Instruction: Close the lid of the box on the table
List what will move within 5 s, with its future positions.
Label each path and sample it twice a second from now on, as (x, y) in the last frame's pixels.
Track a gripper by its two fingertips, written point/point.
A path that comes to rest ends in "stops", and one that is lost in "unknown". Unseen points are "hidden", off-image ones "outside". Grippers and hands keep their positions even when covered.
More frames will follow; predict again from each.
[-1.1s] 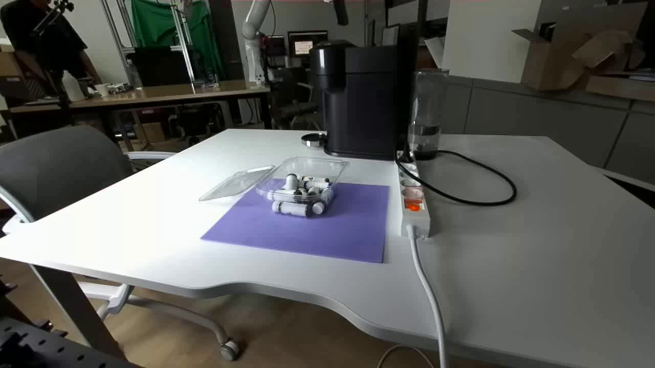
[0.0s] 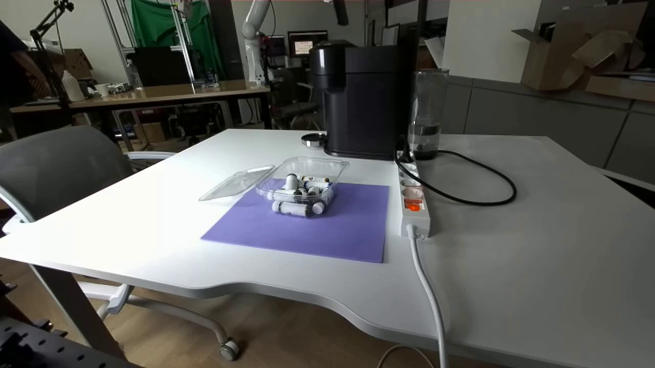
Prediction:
gripper: outside/(348, 23) (383, 36)/(325, 64) (313, 109)/(269, 130) (295, 120)/(253, 141) (247, 157)/(207, 178) (246, 158)/(210, 181) (239, 156)/(216, 184) (236, 169)/(215, 197) (234, 167)/(220, 196) (230, 174)/(219, 205) (228, 171)/(221, 204)

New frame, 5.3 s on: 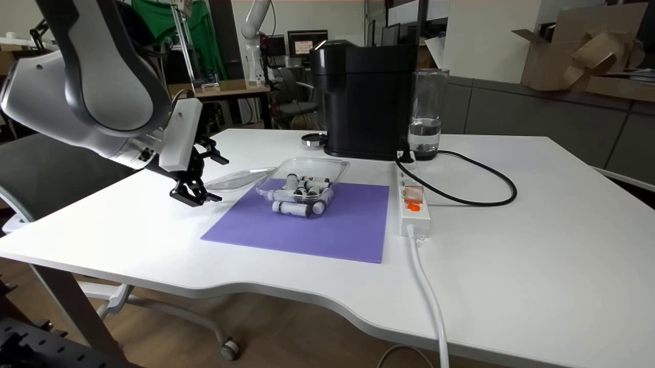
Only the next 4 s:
clear plastic box lid: (239, 179) (239, 168) (246, 148) (257, 143) (268, 141) (283, 146) (303, 172) stops
gripper: (224, 165)/(217, 199) (224, 145)/(220, 179) (236, 116)/(234, 152) (244, 102)/(231, 140) (268, 74)/(248, 115) (313, 78)/(284, 116) (337, 130)/(298, 153) (314, 148)/(273, 160) (287, 132)/(244, 142)

